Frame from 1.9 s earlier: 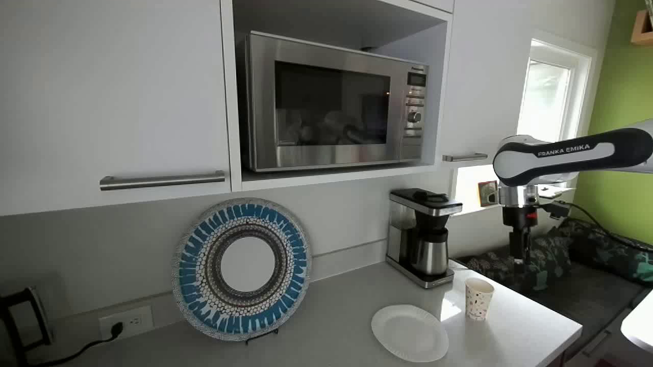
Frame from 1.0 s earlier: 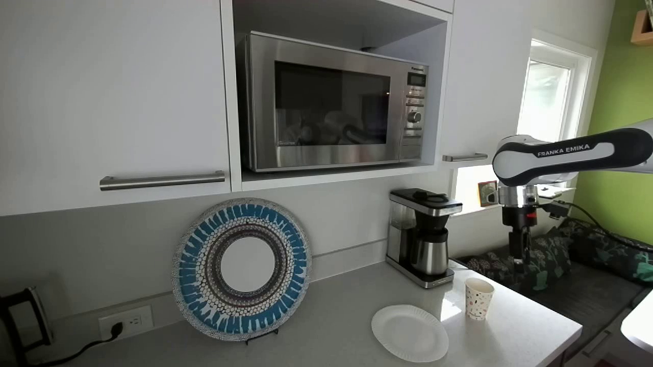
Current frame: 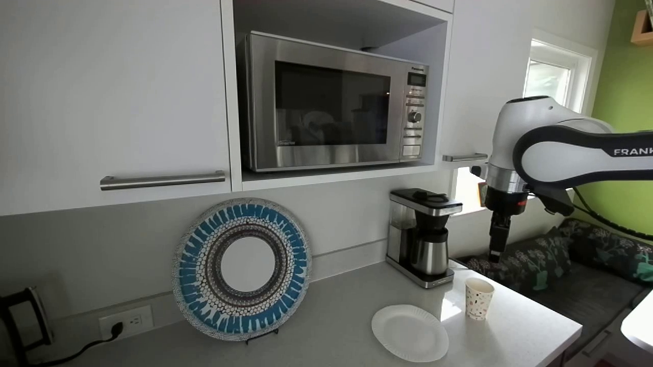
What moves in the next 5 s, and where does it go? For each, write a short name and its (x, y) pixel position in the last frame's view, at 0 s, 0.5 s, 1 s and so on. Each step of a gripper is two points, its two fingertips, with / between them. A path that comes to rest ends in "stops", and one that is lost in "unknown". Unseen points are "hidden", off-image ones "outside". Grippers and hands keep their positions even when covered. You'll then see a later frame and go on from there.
gripper: (495, 240)/(494, 260) (494, 233)/(494, 255) (482, 208)/(490, 235) (466, 176)/(481, 205) (464, 174)/(479, 203) (446, 155)/(455, 182) (434, 156)/(436, 166) (433, 155)/(433, 155) (432, 154)/(432, 154) (414, 152)/(414, 152) (409, 151)/(409, 151)

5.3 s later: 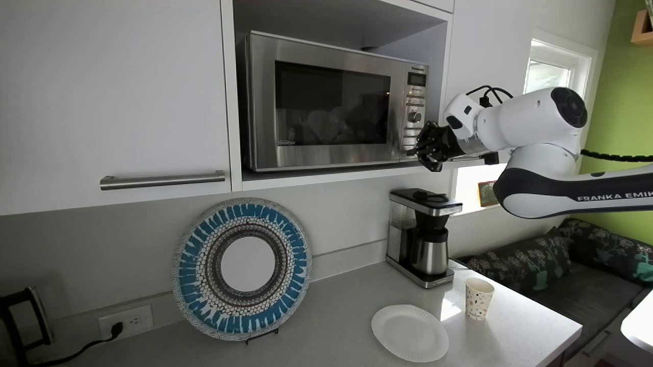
gripper: (409, 153)/(409, 154) (412, 152)/(412, 152) (413, 149)/(413, 149) (413, 151)/(413, 151) (411, 149)/(411, 150) (409, 149)/(409, 150) (407, 150)/(407, 150) (406, 150)/(406, 151) (409, 149)/(411, 160) (423, 137)/(432, 166) (427, 135)/(436, 166)

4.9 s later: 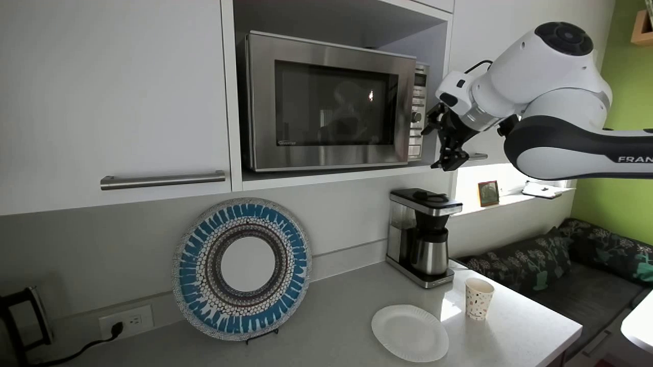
gripper: (424, 135)/(434, 165) (438, 142)/(445, 169) (426, 130)/(425, 155) (412, 126)/(404, 147) (408, 128)/(399, 146) (417, 128)/(411, 146) (432, 129)/(434, 148) (441, 125)/(447, 145) (441, 123)/(448, 144) (449, 111)/(456, 129) (440, 109)/(450, 122)

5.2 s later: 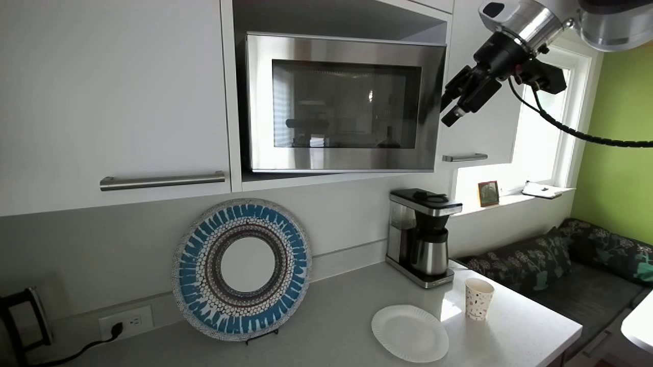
stainless steel microwave door: (345, 104) (344, 104) (344, 104) (346, 104) (351, 103) (355, 102) (356, 102) stops
gripper: (437, 111)/(446, 123) (434, 112)/(443, 125) (433, 115)/(440, 128) (425, 113)/(432, 125) (430, 111)/(441, 118) (451, 109)/(465, 108) (464, 99)/(474, 100) (463, 89)/(473, 87) (461, 87)/(477, 79) (469, 93)/(492, 76) (488, 129)/(495, 126)

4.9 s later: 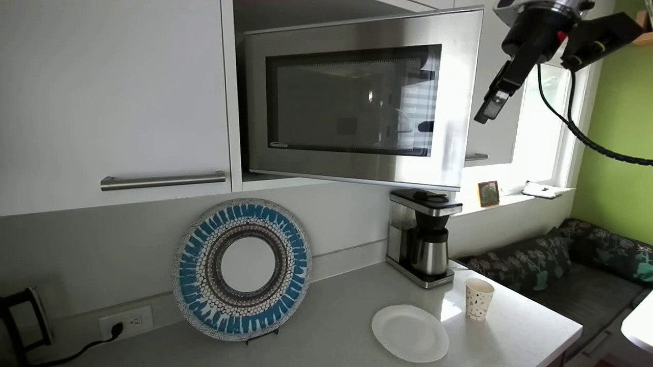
gripper: (480, 121)/(488, 117) (508, 145)/(514, 137) (508, 171)/(513, 165) (512, 202)/(515, 200) (514, 211)/(518, 209) (511, 217)/(515, 212) (491, 250)/(493, 238) (468, 280)/(465, 264) (453, 295)/(447, 278) stops

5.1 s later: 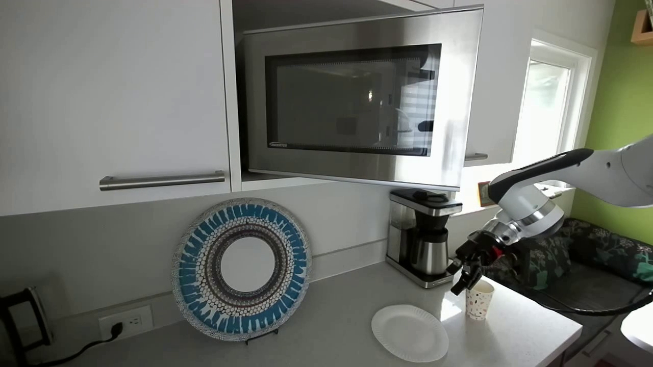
gripper: (454, 294)/(450, 276) (463, 283)/(472, 268) (465, 280)/(474, 266) (472, 295)/(469, 285) (474, 310)/(467, 298) (474, 312)/(463, 299) (469, 324)/(450, 309) (463, 333)/(443, 317) (456, 337)/(436, 321) (450, 336)/(433, 323) (442, 335)/(433, 328)

